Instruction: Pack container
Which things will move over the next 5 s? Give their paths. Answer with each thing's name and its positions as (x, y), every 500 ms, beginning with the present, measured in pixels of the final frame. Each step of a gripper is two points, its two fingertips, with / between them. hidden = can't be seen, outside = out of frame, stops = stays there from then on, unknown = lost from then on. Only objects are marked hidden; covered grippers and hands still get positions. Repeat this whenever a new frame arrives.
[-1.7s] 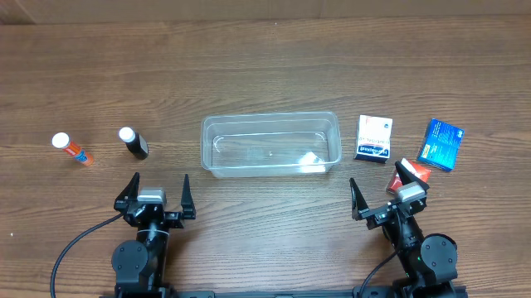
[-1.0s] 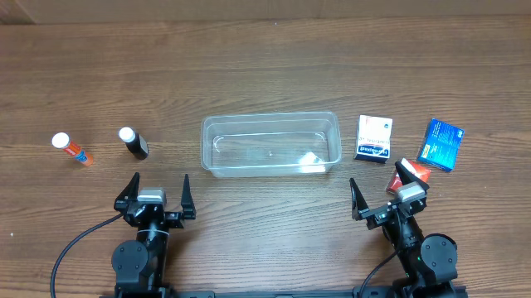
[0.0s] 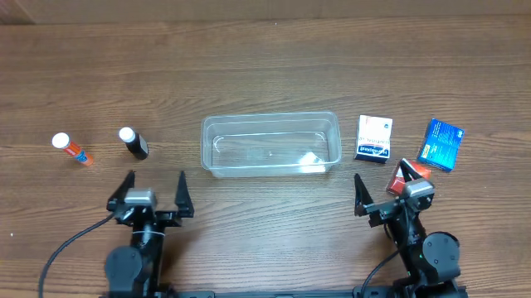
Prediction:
dark bottle with white cap: (134, 143) hidden hidden (134, 143) (134, 143) (134, 143) (172, 132) (215, 119) (219, 133) stops
left gripper: (132, 171)/(183, 171) (158, 146)/(173, 173) (158, 125)/(161, 158) (141, 105)/(146, 133) (133, 114)/(137, 140) (130, 125)/(132, 142) (171, 117)/(171, 133) (217, 106)/(217, 122) (220, 117)/(219, 132) (219, 119)/(218, 137) (157, 104)/(162, 126)
right gripper: (356, 174)/(402, 161) (360, 154)/(373, 127) (367, 144)/(368, 113) (375, 141)/(377, 112) stops

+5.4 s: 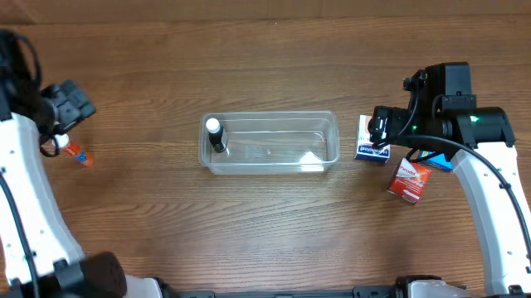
orange tube with white cap: (72, 149) (72, 150) (73, 153) (99, 147) (180, 123) (206, 145) (211, 151) stops
left gripper: (76, 84)/(90, 112) (63, 122)/(69, 144) (69, 139)/(63, 153) (95, 134)/(90, 149) (177, 113)/(175, 130) (208, 133)/(206, 149) (215, 137)/(213, 155) (212, 114)/(211, 143) (197, 83)/(200, 120) (174, 80)/(181, 117) (168, 79)/(176, 116)
right gripper: (373, 139)/(377, 112) (373, 139)/(377, 112) (373, 139)/(377, 112) (373, 139)/(377, 112) (373, 139)/(377, 112) (373, 139)/(377, 112) (373, 139)/(377, 112) (378, 128)/(383, 99) (378, 116)/(394, 94) (360, 127)/(396, 126) (357, 134)/(394, 139)

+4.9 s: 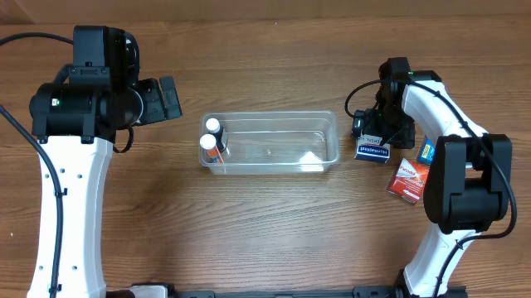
white and navy plaster box: (373, 138) (364, 137) (327, 127) (308, 137) (305, 148) stops
blue box: (441, 145) (441, 145) (441, 145) (441, 145) (441, 145) (441, 145) (441, 145) (440, 145) (440, 143) (427, 131) (316, 112)
right gripper: (355, 133)/(396, 138) (347, 133)/(380, 137) (312, 128)/(344, 127) (290, 136)/(326, 135) (287, 142)/(325, 142) (358, 94)/(369, 69) (438, 109)/(471, 121) (427, 127)/(463, 140) (424, 133)/(458, 145) (412, 121)/(445, 130) (300, 113)/(334, 111)

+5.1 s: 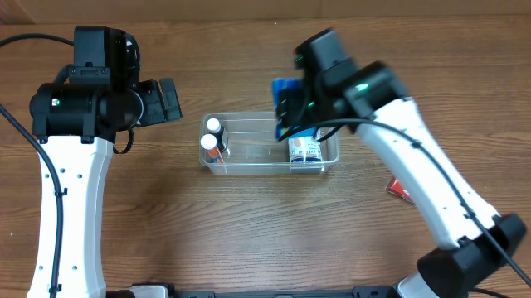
blue box: (294, 108) (279, 133) (274, 141) (271, 146) stops
red Panadol box: (408, 180) (408, 180) (408, 180) (408, 180) (408, 180) (408, 180) (408, 180) (405, 177) (392, 154) (313, 119) (312, 132)
right gripper: (278, 111)/(311, 107) (263, 131)/(297, 130) (257, 137)/(292, 138) (254, 140)/(290, 141) (327, 106)/(343, 87) (369, 125)/(393, 119) (388, 164)/(428, 181) (389, 168)/(419, 181) (378, 145)/(407, 156) (298, 120)/(330, 119) (295, 130)/(328, 129)

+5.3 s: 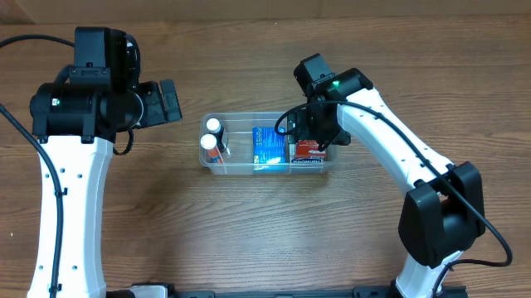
left gripper: (168, 81)/(176, 118) (168, 85)/(174, 123) (166, 91)/(172, 130) (164, 110)/(170, 150) (161, 147)/(168, 188) (158, 185)/(167, 226) (157, 199)/(167, 241) stops
right gripper: (293, 136)/(327, 136) (316, 117)/(348, 107) (357, 106)/(378, 80) (381, 112)/(394, 77) (381, 144)/(391, 110) (380, 177)/(388, 143) (388, 205)/(394, 164) (386, 166)/(433, 166) (361, 172)/(408, 161) (364, 171)/(411, 161) (368, 170)/(416, 162)

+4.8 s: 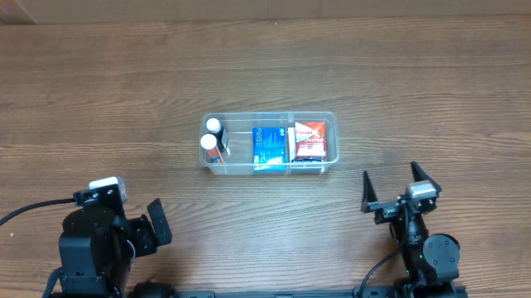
left gripper: (157, 199)/(167, 241) (157, 199)/(167, 241) (157, 199)/(167, 241) (157, 199)/(167, 241) (156, 198)/(168, 239) (131, 181)/(168, 196) (120, 171)/(173, 169) (131, 174)/(181, 173) stops
right gripper: (365, 171)/(413, 161) (372, 168)/(421, 162) (378, 166)/(428, 162) stops

